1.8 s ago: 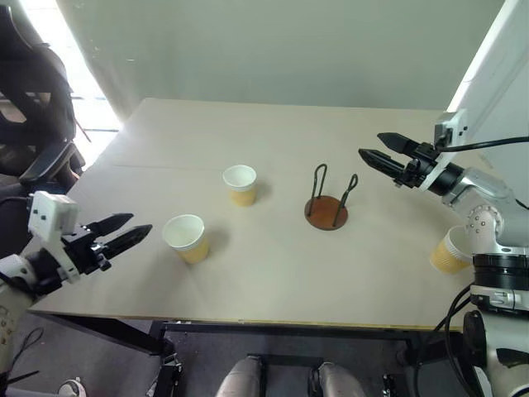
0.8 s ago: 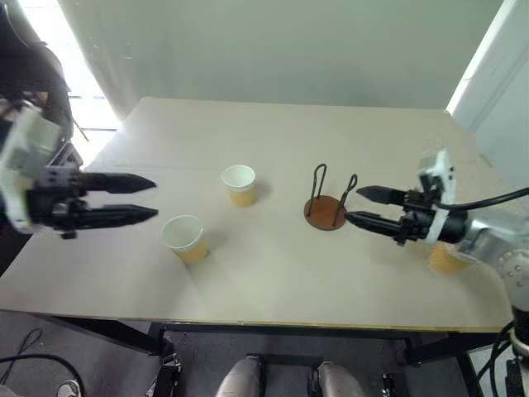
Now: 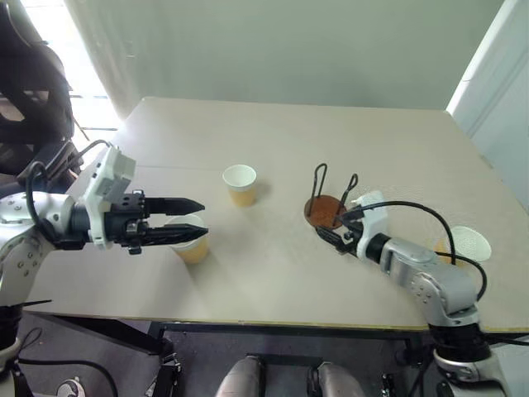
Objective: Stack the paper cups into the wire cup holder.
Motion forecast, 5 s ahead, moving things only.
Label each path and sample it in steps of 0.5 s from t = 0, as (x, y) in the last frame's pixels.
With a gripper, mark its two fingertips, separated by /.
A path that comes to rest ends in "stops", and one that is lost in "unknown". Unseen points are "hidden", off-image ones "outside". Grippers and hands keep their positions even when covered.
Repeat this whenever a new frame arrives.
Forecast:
wire cup holder with wooden base: (329, 201) (333, 198) (332, 197) (331, 197) (319, 226) (312, 245) (314, 245) stops
left gripper: (206, 208)/(209, 230) (201, 204)/(206, 226) (201, 201)/(207, 223) (200, 200)/(206, 222) (195, 195)/(201, 218) (191, 193)/(196, 215) (190, 191)/(195, 214) (190, 192)/(195, 215) (195, 190)/(199, 212) (201, 189)/(205, 210) (202, 195)/(206, 216)
right gripper: (335, 217)/(315, 227) (338, 219)/(316, 230) (341, 204)/(320, 215) (339, 196)/(329, 203) (326, 222)/(323, 227) (319, 240)/(316, 244) (320, 240)/(317, 244) (327, 238)/(314, 253) (349, 248)/(337, 269) (410, 237)/(400, 264) (468, 235)/(457, 263)

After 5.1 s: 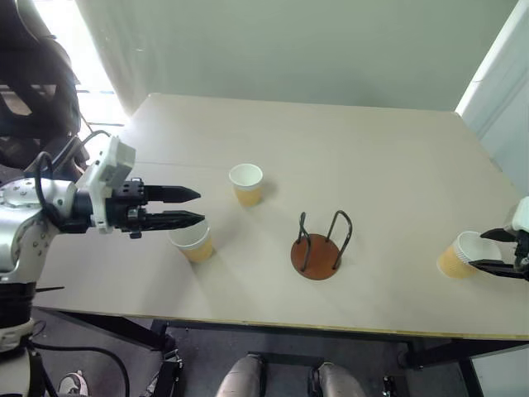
yellow paper cup: (469, 255) (467, 254) (466, 254) (458, 233) (424, 201) (378, 202) (331, 203) (333, 208) (332, 218) (325, 234) (323, 237)
left gripper: (202, 196)/(206, 218) (199, 196)/(204, 218) (197, 195)/(203, 217) (191, 195)/(196, 216) (192, 198)/(196, 220) (198, 204)/(201, 228) (203, 210)/(206, 236) (203, 210)/(206, 236) (203, 211)/(205, 237) (200, 211)/(203, 237) (171, 231)/(172, 256)
right gripper: (479, 236)/(468, 263) (469, 249)/(460, 275) (466, 253)/(457, 274) (454, 241)/(448, 249) (418, 213)/(413, 219) (375, 216)/(370, 222) (331, 219)/(326, 225) (334, 224)/(329, 229) (334, 226)/(331, 236) (329, 201)/(334, 227) (376, 115)/(366, 146)

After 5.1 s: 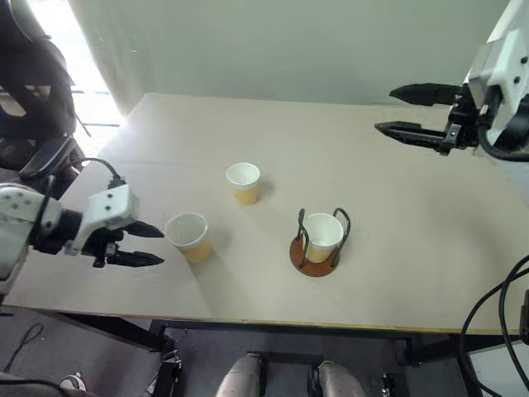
wire cup holder with wooden base: (319, 245) (316, 247) (319, 246) (319, 245) (321, 244) (324, 244) (327, 245) (336, 247) stops
yellow paper cup: (322, 237) (320, 240) (324, 238) (324, 238) (326, 237) (328, 237) (332, 237) (341, 239) stops
yellow paper cup: (189, 237) (184, 241) (190, 239) (190, 238) (191, 235) (203, 224) (274, 177) (324, 174) (348, 186) (352, 198) (351, 204)
yellow paper cup: (244, 184) (241, 185) (246, 184) (246, 183) (248, 182) (251, 182) (252, 182) (261, 181) (264, 181) stops
left gripper: (164, 236)/(164, 261) (164, 227)/(162, 253) (187, 227)/(183, 252) (193, 229)/(188, 253) (198, 234)/(192, 263) (208, 234)/(208, 246) (274, 198)/(275, 204) (319, 195)/(317, 200) (340, 207)/(337, 212) (343, 217)/(342, 222) (343, 222)/(340, 228)
right gripper: (388, 94)/(374, 126) (407, 105)/(391, 135) (407, 118)/(392, 147) (395, 157)/(387, 190) (388, 166)/(379, 201) (393, 167)/(384, 203) (407, 153)/(394, 191) (412, 164)/(393, 202) (426, 162)/(403, 202) (445, 168)/(418, 207) (451, 176)/(422, 215)

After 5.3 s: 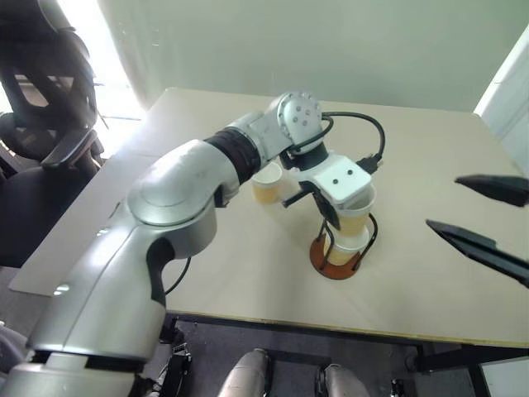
wire cup holder with wooden base: (341, 247) (337, 245) (336, 244) (335, 244) (333, 242) stops
yellow paper cup: (345, 240) (342, 238) (341, 237) (339, 238) (336, 237) stops
yellow paper cup: (350, 208) (352, 210) (348, 211) (343, 222) (338, 230) stops
yellow paper cup: (266, 182) (264, 183) (264, 183) (264, 183) (264, 183) (262, 184) (261, 185) (260, 185) (260, 185) (256, 183) (295, 151)
left gripper: (342, 225)/(340, 231) (344, 226)/(342, 231) (341, 225)/(338, 231) (346, 222)/(332, 232) (359, 194)/(335, 218) (305, 172)/(285, 201) (265, 172)/(251, 199) (265, 177)/(252, 204) (266, 183)/(253, 209) (257, 192)/(254, 200) (295, 163)/(295, 169)
right gripper: (454, 180)/(425, 220) (464, 245)/(437, 277) (464, 249)/(436, 279) (463, 245)/(435, 274) (459, 242)/(432, 270) (450, 235)/(425, 262) (447, 232)/(423, 260) (448, 235)/(425, 264) (449, 238)/(426, 267) (448, 237)/(426, 267) (449, 232)/(426, 263)

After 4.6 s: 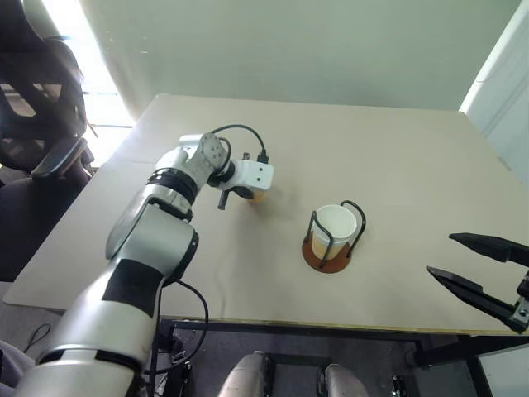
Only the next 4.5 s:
yellow paper cup: (255, 182) (305, 143) (339, 160) (343, 193) (342, 199) (340, 204) (340, 214) (339, 225) (334, 224) (328, 223)
left gripper: (255, 194)/(254, 198) (305, 156)/(306, 161) (333, 176)/(333, 182) (336, 205)/(334, 211) (335, 209)/(333, 215) (340, 204)/(333, 214) (351, 197)/(334, 214) (362, 191)/(336, 215) (286, 166)/(275, 190) (183, 154)/(189, 174)
right gripper: (448, 236)/(426, 266) (449, 231)/(426, 262) (458, 236)/(434, 266) (464, 238)/(438, 268) (471, 240)/(443, 271) (473, 242)/(444, 273) (473, 243)/(444, 275) (473, 245)/(444, 277) (458, 201)/(432, 230) (446, 146)/(424, 173)

